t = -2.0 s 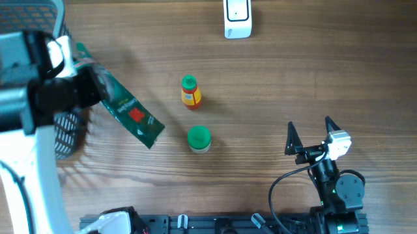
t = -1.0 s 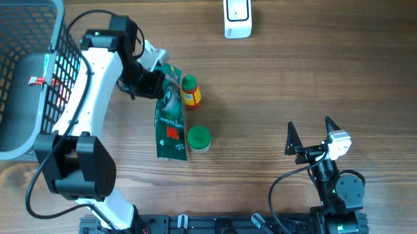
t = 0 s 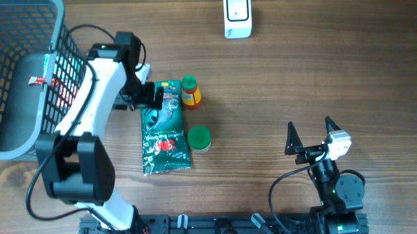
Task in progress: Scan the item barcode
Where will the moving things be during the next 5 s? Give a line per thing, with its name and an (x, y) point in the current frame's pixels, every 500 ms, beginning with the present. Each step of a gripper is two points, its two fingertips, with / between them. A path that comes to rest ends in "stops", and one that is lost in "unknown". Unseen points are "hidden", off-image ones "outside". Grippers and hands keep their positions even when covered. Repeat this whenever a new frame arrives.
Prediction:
small red and white pack: (66, 94) (66, 94) (66, 94) (66, 94) (66, 94) (66, 94) (66, 94) (22, 73) (117, 66) (220, 77) hidden
robot's left gripper: (129, 109)/(160, 111) (39, 73)/(71, 44) (7, 114)/(2, 84) (50, 116)/(52, 94) (65, 107)/(69, 95) (63, 110)/(66, 100) (66, 108)/(66, 108) (6, 86)/(6, 86) (103, 67)/(104, 67) (209, 80)/(209, 80) (245, 113)/(245, 113)

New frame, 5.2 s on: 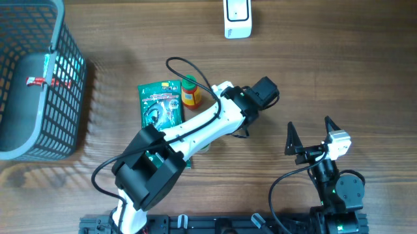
red stick sachet: (49, 82) (49, 82) (49, 82) (49, 82) (49, 82) (49, 82) (49, 82) (49, 82) (16, 68) (8, 60) (87, 71)
robot's left gripper: (233, 118)/(233, 118) (219, 117)/(224, 114) (208, 90)/(220, 83) (58, 64)/(68, 42) (8, 96)/(7, 63) (53, 93)/(53, 64) (51, 98)/(52, 76) (52, 87)/(52, 87) (8, 68)/(8, 68) outside (95, 72)/(95, 72)

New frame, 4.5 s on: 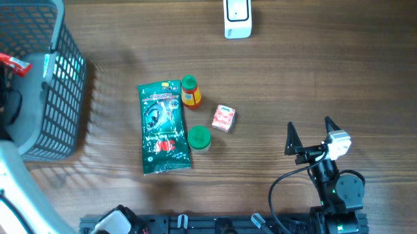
red stick sachet: (8, 60) (87, 71) (167, 81) (246, 92) (252, 98) (250, 106) (245, 119) (237, 120) stops
robot's left gripper: outside (95, 72)/(95, 72) (188, 78)/(188, 78) (246, 90)/(246, 90) (253, 96)/(253, 96) (252, 106)/(252, 106) (244, 119)/(244, 119) (230, 115)/(251, 111) (180, 67)/(216, 53) (52, 61)/(74, 24) (12, 82)/(20, 42)

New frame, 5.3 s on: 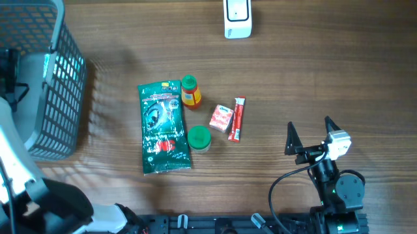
light teal packet: (63, 67) (63, 67) (63, 67) (60, 69) (37, 71) (12, 72) (49, 71) (134, 64) (209, 73) (247, 91) (253, 104)
robot's left gripper: (7, 95)/(10, 58) (40, 90)/(40, 59) (62, 85)/(63, 64) (67, 74)/(67, 74) (28, 81)/(28, 81) (2, 79)/(2, 78) (46, 87)/(46, 86) (135, 76)/(135, 76) (214, 78)/(214, 78) (248, 99)/(248, 99) (254, 112)/(254, 112)

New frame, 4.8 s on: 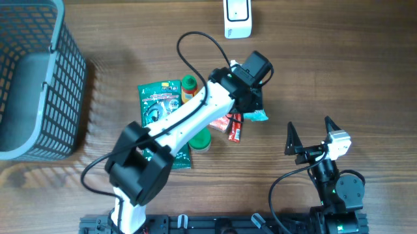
light teal packet: (253, 103) (254, 107) (255, 111) (255, 114) stops
robot's left gripper: (251, 106)/(251, 106) (252, 116)/(255, 116) (245, 113)/(260, 113) (230, 74)/(248, 74) (176, 48)/(202, 45) (74, 45)/(121, 17) outside outside outside outside outside
robot's right gripper: (290, 123)/(324, 117) (290, 123)/(324, 117) (290, 123)/(324, 117) (290, 123)/(324, 117) (290, 123)/(324, 117) (290, 123)/(324, 117) (290, 123)/(325, 117) (291, 123)/(326, 117) (282, 128)/(291, 127) (269, 137)/(280, 136) (273, 115)/(296, 123)

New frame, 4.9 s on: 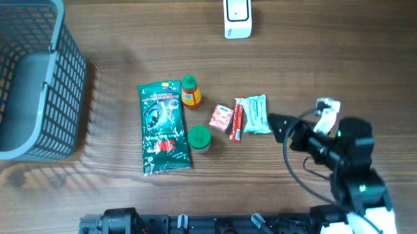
robot's left gripper: outside outside/(13, 194) (42, 150)/(85, 130) (61, 141)/(101, 124) (76, 133)/(113, 118) (83, 132)/(119, 119) (85, 126)/(120, 114) (56, 133)/(97, 116) (65, 150)/(105, 134) (69, 160)/(109, 144) (69, 161)/(109, 145)
robot's right gripper: (270, 118)/(291, 122) (276, 107)/(301, 121) (266, 118)/(295, 129) (270, 117)/(301, 128) (263, 113)/(293, 120) (254, 109)/(277, 111) (253, 105)/(276, 107) (253, 107)/(275, 109) (252, 107)/(275, 109) (250, 111)/(271, 112) (246, 114)/(264, 113)

